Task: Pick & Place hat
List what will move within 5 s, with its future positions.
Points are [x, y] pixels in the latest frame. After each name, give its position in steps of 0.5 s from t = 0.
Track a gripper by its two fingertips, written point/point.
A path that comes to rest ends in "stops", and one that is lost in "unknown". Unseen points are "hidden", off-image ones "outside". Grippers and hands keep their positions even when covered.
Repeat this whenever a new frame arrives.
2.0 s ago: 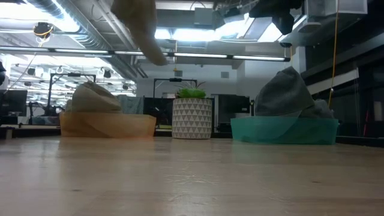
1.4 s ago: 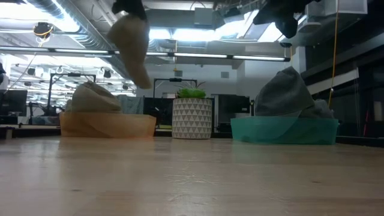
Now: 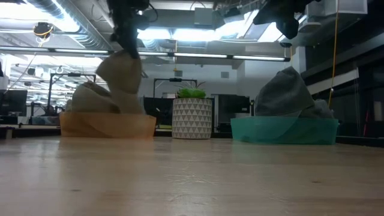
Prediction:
beige cloth hat: [122, 83] [123, 92] [115, 91] [120, 94] [119, 97] [115, 99] [114, 99] [112, 100] [106, 104] [101, 106] [102, 105]
robot's left gripper: [134, 58]/[134, 58] [134, 72]/[134, 72] [127, 67]/[127, 67] [133, 70]/[133, 70] [124, 78]/[125, 78] [111, 78]/[115, 77] [117, 71]/[125, 68] [126, 74]/[127, 73] [100, 88]/[100, 88] [89, 98]/[89, 98] [104, 67]/[105, 67]

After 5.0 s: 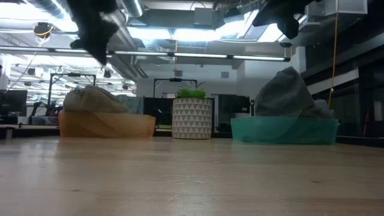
robot's left gripper: [104, 67]/[105, 67] outside outside outside outside outside outside outside [127, 11]/[126, 9] [110, 25]/[109, 24] [102, 36]/[101, 35]
robot's right gripper: [254, 24]/[254, 25] [254, 24]/[254, 25] [271, 37]/[271, 38] [283, 38]/[283, 39] [300, 43]/[300, 44] [314, 81]/[314, 82] [317, 77]/[316, 77] [317, 80]/[317, 81] stops

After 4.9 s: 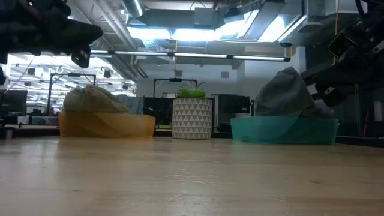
robot's left gripper: [103, 33]/[102, 32] [92, 44]/[90, 43] [92, 48]/[90, 46] stops

